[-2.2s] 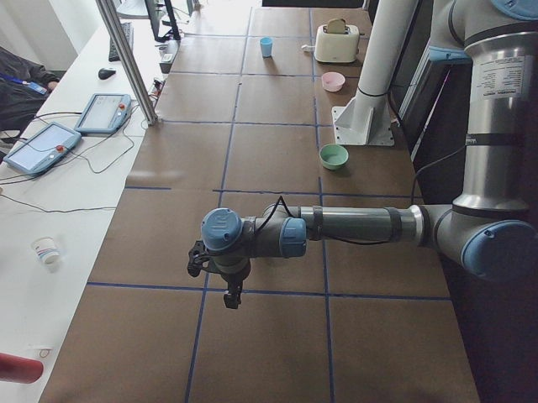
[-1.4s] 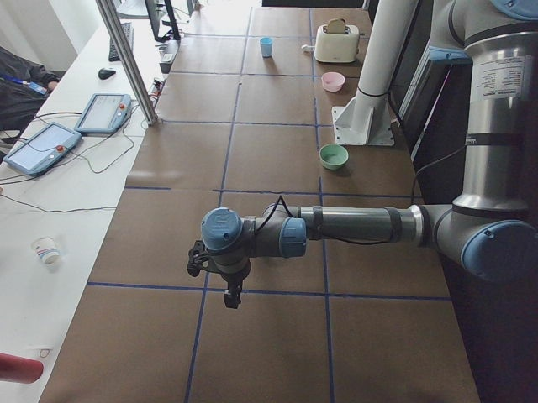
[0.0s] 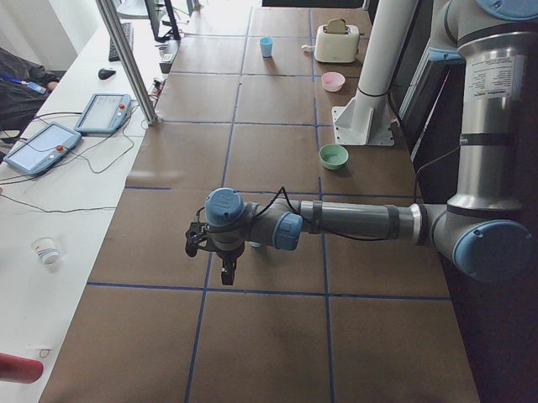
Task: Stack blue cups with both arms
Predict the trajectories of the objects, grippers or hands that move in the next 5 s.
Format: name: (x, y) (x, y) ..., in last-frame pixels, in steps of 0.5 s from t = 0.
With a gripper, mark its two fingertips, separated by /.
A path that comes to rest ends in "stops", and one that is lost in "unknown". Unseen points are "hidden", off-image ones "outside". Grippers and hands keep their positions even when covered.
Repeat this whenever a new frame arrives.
blue cup: (256, 233) (256, 233) (256, 233) (256, 233) (256, 233) hidden hidden (245, 161) (253, 143) (261, 126) (266, 113)
robot's left gripper: (232, 279)/(236, 250) (243, 256)/(243, 230) (253, 253)/(254, 229) (258, 258)/(259, 234) (260, 255)/(261, 237) (259, 241)/(259, 240) (249, 215)/(249, 214) (249, 166)/(249, 165) (271, 126)/(271, 125) (272, 118)/(272, 118) (270, 119)/(270, 118)

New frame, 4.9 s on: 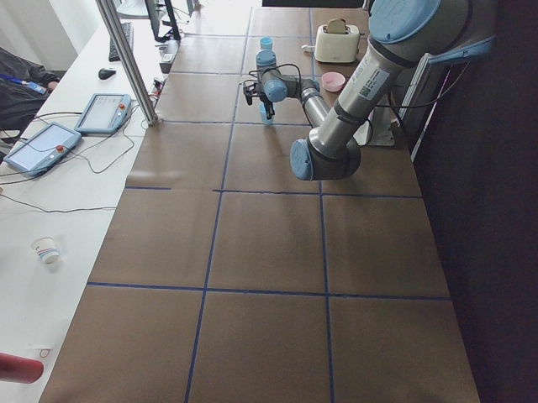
robot's left gripper: (270, 118)/(270, 118) (270, 119)/(269, 119) (269, 121)/(268, 119) (271, 124)/(266, 111) (270, 124)/(265, 110) (267, 127)/(262, 113) (268, 124)/(263, 110) (267, 130)/(264, 114) stops
robot's right gripper: outside outside outside outside outside outside outside (263, 9)/(264, 4) (264, 30)/(265, 24) (265, 39)/(266, 33) (266, 42)/(267, 37)

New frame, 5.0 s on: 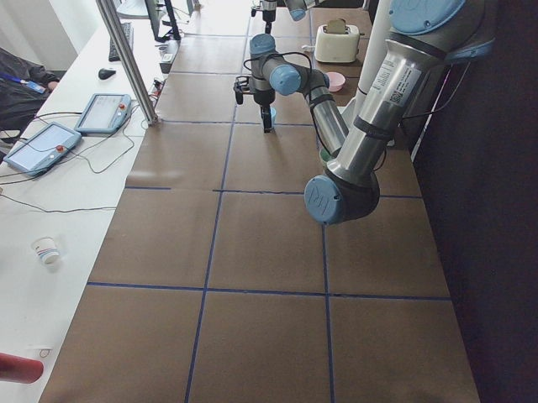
blue cup: hidden hidden hidden (254, 43) (258, 60) (263, 78) (265, 89) (266, 97) (268, 100) (268, 105) (268, 111)
robot's left gripper: (267, 132)/(264, 117) (267, 132)/(264, 116) (264, 138)/(262, 121) (255, 160)/(258, 143) (239, 188)/(247, 171) (231, 207)/(241, 187) (232, 211)/(242, 192) stops
robot's right gripper: (266, 42)/(267, 37) (265, 42)/(265, 41) (259, 35)/(259, 34) (246, 29)/(247, 29) (252, 54)/(253, 54) (263, 72)/(263, 72) (266, 83)/(266, 83) (266, 92)/(266, 91) (268, 95)/(268, 94) stops

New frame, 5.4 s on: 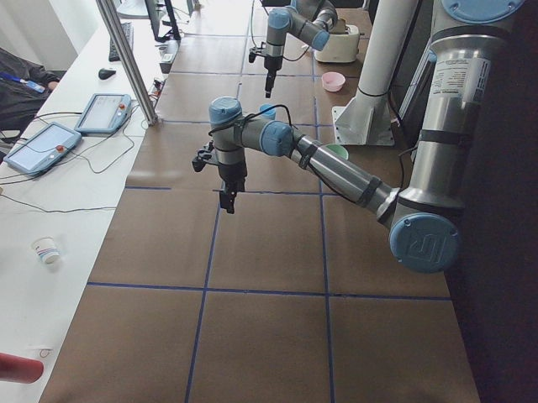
robot's left gripper: (232, 213)/(242, 193) (229, 215)/(239, 195) (223, 248)/(233, 222) (228, 279)/(235, 250) (233, 284)/(240, 255) (239, 291)/(245, 261) (243, 298)/(248, 268) (238, 299)/(243, 268) (236, 303)/(243, 272) stops
robot's right gripper: (267, 96)/(270, 86) (263, 88)/(266, 79) (253, 58)/(255, 50) (251, 30)/(250, 22) (259, 9)/(257, 2) (265, 3)/outside outside stops

